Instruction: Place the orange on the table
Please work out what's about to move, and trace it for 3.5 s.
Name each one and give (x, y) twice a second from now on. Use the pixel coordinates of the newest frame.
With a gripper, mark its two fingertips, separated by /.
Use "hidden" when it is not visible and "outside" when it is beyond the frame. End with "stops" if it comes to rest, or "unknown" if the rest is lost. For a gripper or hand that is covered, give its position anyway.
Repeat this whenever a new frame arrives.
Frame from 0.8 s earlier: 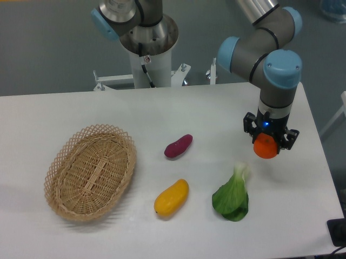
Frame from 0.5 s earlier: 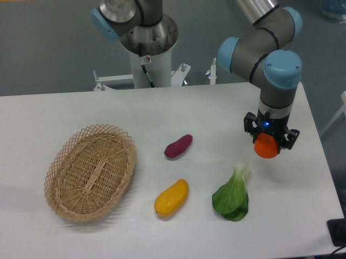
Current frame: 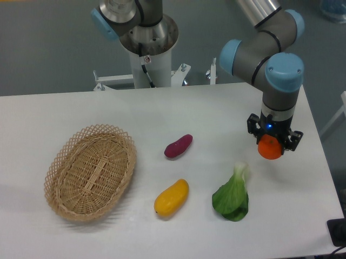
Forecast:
orange: (270, 147) (263, 149) (239, 134) (220, 122) (219, 123) (223, 127) stops
gripper: (280, 151)/(263, 143) (273, 154)/(257, 147) (244, 138)/(231, 128) (225, 126)/(212, 115) (230, 129)/(210, 112) (241, 130)/(220, 115) (269, 137)/(243, 124) (285, 145)/(257, 132)

